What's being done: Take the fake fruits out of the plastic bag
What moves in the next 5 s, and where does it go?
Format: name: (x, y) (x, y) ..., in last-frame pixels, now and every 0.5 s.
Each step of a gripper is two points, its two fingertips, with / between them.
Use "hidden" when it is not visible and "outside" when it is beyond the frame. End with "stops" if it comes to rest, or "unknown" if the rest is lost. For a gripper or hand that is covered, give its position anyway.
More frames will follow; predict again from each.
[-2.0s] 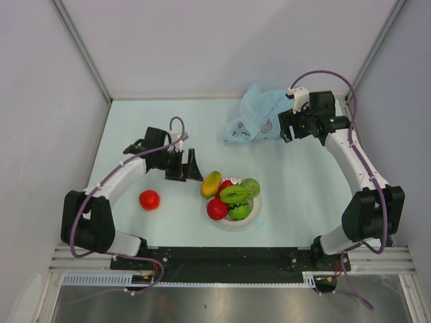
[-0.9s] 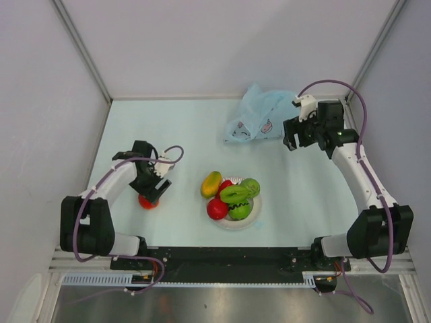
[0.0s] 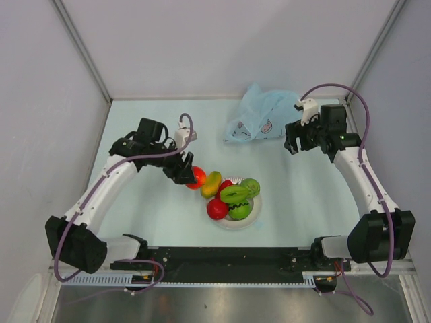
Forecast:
red-orange tomato: (195, 178) (207, 185) (209, 186) (211, 189) stops
robot's left gripper: (188, 172)/(196, 181) (201, 179)/(208, 189) (202, 181)/(210, 190) (204, 182)/(213, 192) stops
robot's right gripper: (286, 145)/(303, 137) (288, 144)/(305, 136) (290, 145)/(308, 138) (290, 145)/(308, 139) (291, 146)/(309, 139) stops

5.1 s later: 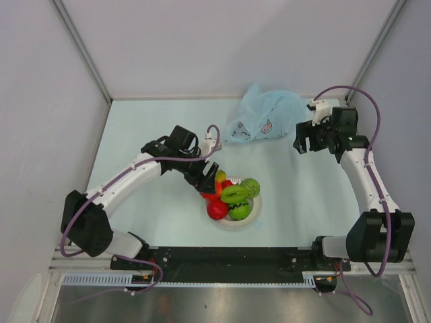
yellow-green mango: (215, 180) (207, 170) (188, 147) (196, 133) (197, 129) (197, 127) (197, 128) (197, 129) (197, 130) (197, 136) (209, 136)
robot's left gripper: (205, 182)/(216, 192) (204, 181)/(216, 192) (207, 184)/(213, 190) (202, 179)/(210, 184) (206, 184)/(215, 188) (200, 182)/(214, 184) (195, 168)/(210, 171) (183, 122)/(202, 124) (184, 125)/(201, 121) (192, 138)/(203, 133) (208, 135)/(215, 138)

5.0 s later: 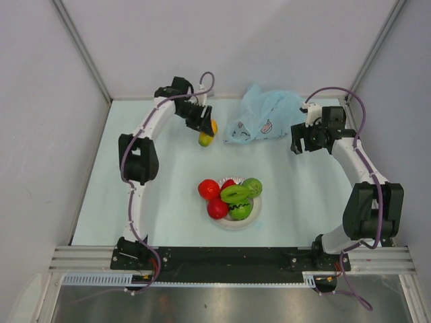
red-orange tomato: (209, 189) (204, 192) (172, 184) (144, 175) (150, 154) (160, 142) (164, 140) (164, 139) (164, 139) (173, 146) (195, 166)
yellow-green mango: (207, 133) (220, 171) (218, 174) (216, 176) (214, 183) stops
robot's left gripper: (206, 133)/(213, 135) (220, 171)/(223, 176) (219, 172)/(223, 178) (214, 175)/(221, 179) (212, 182)/(220, 185) (211, 182)/(224, 186) (194, 140)/(210, 145) (163, 125)/(182, 130) (155, 138)/(174, 142) (159, 142)/(171, 145) (174, 144)/(185, 152)

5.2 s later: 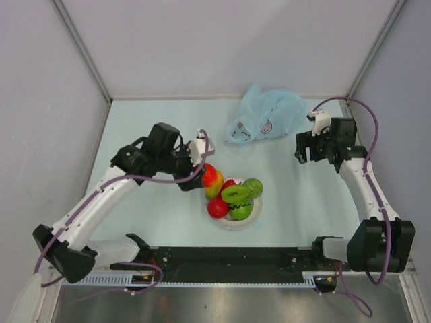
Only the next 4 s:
red-orange tomato: (205, 175) (252, 190) hidden hidden hidden hidden hidden hidden (260, 207)
robot's left gripper: (197, 170)/(203, 184) (234, 193)/(234, 211) (270, 202)/(269, 219) (259, 202)/(257, 218) (256, 202)/(253, 218) (259, 196)/(255, 216) (259, 194)/(254, 216) (262, 191)/(258, 217) (167, 105)/(189, 121)
robot's right gripper: (296, 154)/(315, 148) (301, 158)/(320, 154) (331, 168)/(351, 172) (326, 169)/(345, 172) (326, 169)/(344, 172) (326, 169)/(344, 172) (326, 169)/(344, 173) (324, 170)/(342, 173) (329, 155)/(353, 161)

